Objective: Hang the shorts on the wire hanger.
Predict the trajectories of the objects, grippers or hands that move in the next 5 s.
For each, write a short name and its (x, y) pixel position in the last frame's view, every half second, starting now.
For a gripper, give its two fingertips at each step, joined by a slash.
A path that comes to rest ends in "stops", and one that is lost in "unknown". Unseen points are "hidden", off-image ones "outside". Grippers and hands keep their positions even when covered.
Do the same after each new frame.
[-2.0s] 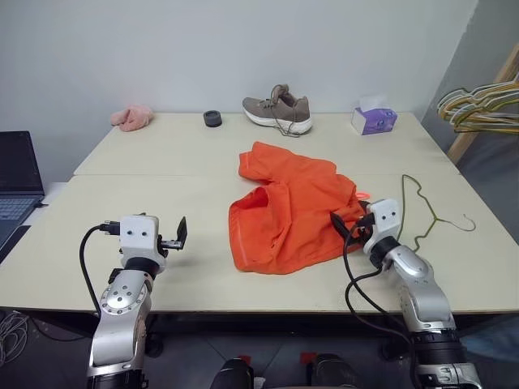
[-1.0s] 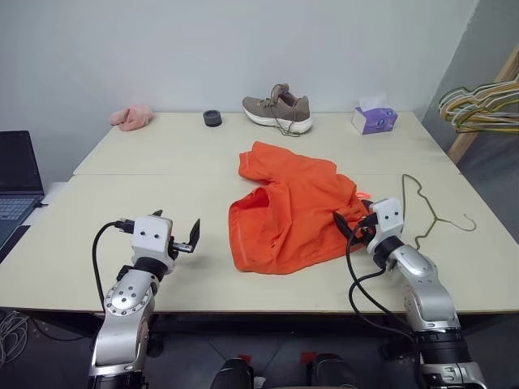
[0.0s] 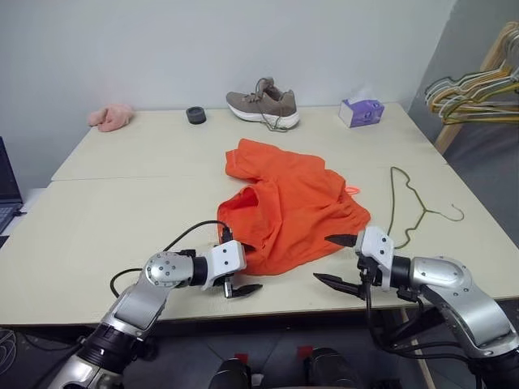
orange shorts: (284, 209) (278, 210) (269, 202) (261, 188) (253, 174) (243, 160) (238, 161) (230, 216) (232, 199) (233, 178) (230, 191)
green wire hanger: (412, 209) (405, 205) (400, 203) (402, 203) (403, 202) (391, 195) (377, 187) (386, 198) (384, 194) (379, 189) (373, 186)
left gripper: (255, 248)/(263, 286) (247, 266)/(248, 271) (220, 247)/(221, 250) (201, 198)/(202, 202) (186, 147)/(186, 151) (184, 168)/(185, 171) (178, 227)/(179, 230) (152, 290)/(154, 293) (154, 268)/(156, 271) (159, 239)/(160, 242) (162, 249)/(163, 252)
right gripper: (313, 273)/(324, 238) (333, 260)/(343, 226) (329, 235)/(329, 209) (322, 211)/(322, 197) (317, 182)/(319, 176) (304, 165)/(305, 161) (289, 175)/(289, 172) (293, 247)/(293, 242) (291, 233)/(291, 228) (286, 211)/(286, 206) (270, 213)/(268, 210)

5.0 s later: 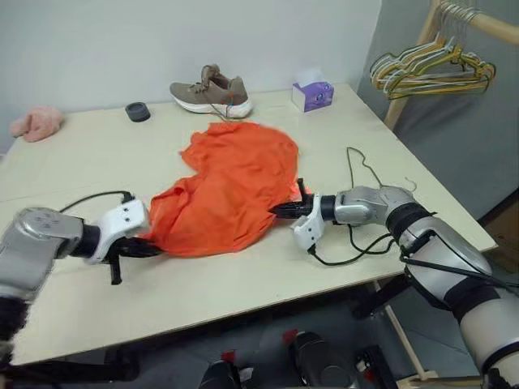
orange shorts: (230, 191) (233, 210) (237, 228) (238, 237) (243, 214) (244, 211) (245, 209) stops
green wire hanger: (373, 186) (382, 190) (388, 193) stops
left gripper: (162, 249)/(163, 252) (166, 284)/(168, 288) (171, 316)/(173, 319) (175, 330)/(178, 335) (208, 270)/(208, 272) (211, 264)/(212, 266) (213, 255)/(215, 257) (216, 237)/(217, 240) (219, 238)/(220, 241) stops
right gripper: (270, 213)/(268, 210) (291, 238)/(291, 234) (311, 262)/(311, 257) (324, 278)/(311, 256) (298, 271)/(287, 230) (278, 270)/(279, 231) (266, 265)/(274, 229) (261, 247)/(273, 213) (261, 247)/(273, 214) (261, 249)/(273, 215) (260, 253)/(271, 218)

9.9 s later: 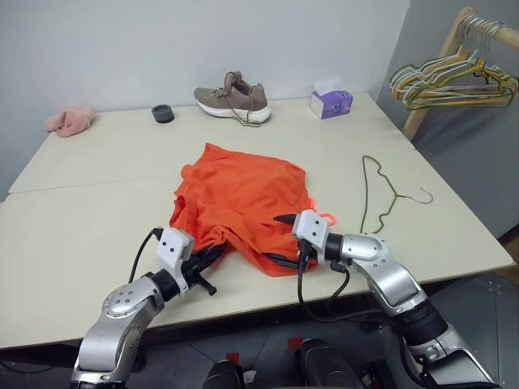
left gripper: (226, 242)/(228, 246) (226, 243)/(227, 246) (222, 246)/(224, 249) (219, 246)/(221, 249) (215, 247)/(218, 249) (212, 247)/(216, 249) (204, 245)/(218, 248) (195, 240)/(220, 249) (189, 247)/(216, 261) (183, 268)/(202, 274) (188, 285)/(199, 287)
right gripper: (262, 253)/(272, 219) (262, 253)/(272, 218) (261, 251)/(273, 217) (262, 252)/(274, 218) (262, 252)/(274, 218) (263, 252)/(275, 219) (263, 253)/(275, 219) (264, 253)/(276, 219) (277, 265)/(286, 228) (291, 274)/(295, 236) (306, 273)/(306, 241)

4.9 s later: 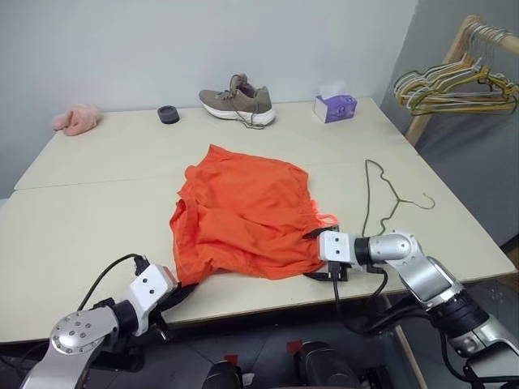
orange shorts: (243, 216) (247, 227) (246, 234) (245, 236) (245, 237) (243, 239) (243, 239) (243, 240) (244, 239) (241, 241) (239, 241)
left gripper: (187, 282)/(200, 283) (190, 297)/(195, 301) (184, 302)/(197, 320) (204, 266)/(218, 290) (223, 229)/(239, 260) (234, 207)/(251, 241) (229, 207)/(247, 240) (224, 207)/(242, 239) (222, 211)/(240, 242) (224, 211)/(242, 243) (228, 210)/(245, 242)
right gripper: (302, 274)/(302, 237) (319, 268)/(319, 261) (319, 282)/(317, 267) (341, 253)/(350, 242) (362, 223)/(383, 218) (374, 207)/(399, 203) (375, 206)/(392, 200) (377, 205)/(384, 197) (372, 213)/(378, 207) (386, 219)/(391, 212) (388, 210)/(400, 200)

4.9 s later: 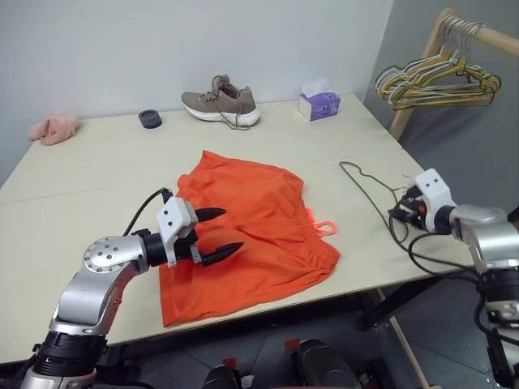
orange shorts: (238, 241) (239, 241) (240, 241) (242, 240) (238, 242) (234, 243) (232, 243) (232, 243) (227, 245) (222, 246) (223, 246)
green wire hanger: (386, 198) (385, 195) (380, 195) (370, 196) (336, 181) (292, 177) (275, 180) (272, 187) (275, 199) (279, 211) (282, 217)
left gripper: (227, 211)/(244, 242) (234, 208)/(250, 240) (234, 202)/(251, 233) (222, 187)/(243, 216) (213, 176)/(235, 199) (227, 189)/(242, 211) (244, 217)/(248, 229) (245, 228)/(246, 232) (241, 233)/(242, 237) (237, 238)/(238, 242) (240, 236)/(242, 245)
right gripper: (388, 211)/(400, 201) (384, 203)/(402, 196) (381, 203)/(398, 197) (378, 206)/(383, 196) (349, 179)/(352, 170) (310, 167)/(311, 163) (294, 170)/(295, 166) (288, 190)/(292, 170) (300, 214)/(304, 183) (312, 232)/(315, 202) (312, 236)/(314, 232)

